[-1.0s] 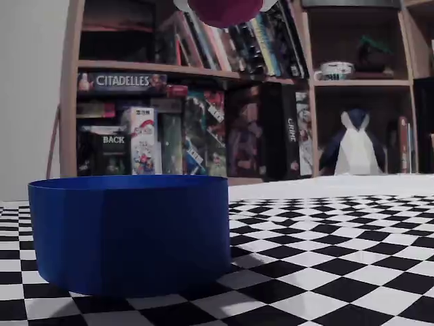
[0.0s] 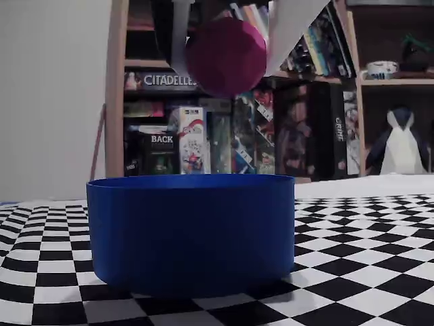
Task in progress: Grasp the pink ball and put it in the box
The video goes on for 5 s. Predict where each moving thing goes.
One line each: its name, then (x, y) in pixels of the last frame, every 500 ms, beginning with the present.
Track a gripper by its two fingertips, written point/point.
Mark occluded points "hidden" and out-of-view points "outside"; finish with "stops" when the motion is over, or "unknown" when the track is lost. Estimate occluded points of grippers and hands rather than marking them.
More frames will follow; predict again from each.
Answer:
pink ball: (226, 56) (226, 81) (226, 106) (227, 111) (226, 111) (226, 111) hidden hidden hidden hidden hidden
white robot gripper: (184, 75)/(268, 75) (184, 99)/(269, 99) (184, 123)/(270, 123) (186, 128)/(268, 127) (188, 127)/(266, 126) (188, 127)/(266, 126) (173, 123)/(264, 124) (148, 117)/(262, 121) (150, 88)/(258, 94) (192, 25)/(253, 30) (216, 23)/(249, 27)

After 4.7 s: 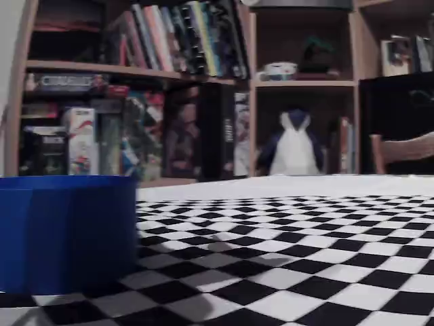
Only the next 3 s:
white robot gripper: (209, 0)/(250, 5) (221, 38)/(248, 43) (233, 76)/(247, 81) (240, 115)/(245, 121) (240, 157)/(245, 165) (241, 190)/(245, 200) (241, 190)/(245, 200)

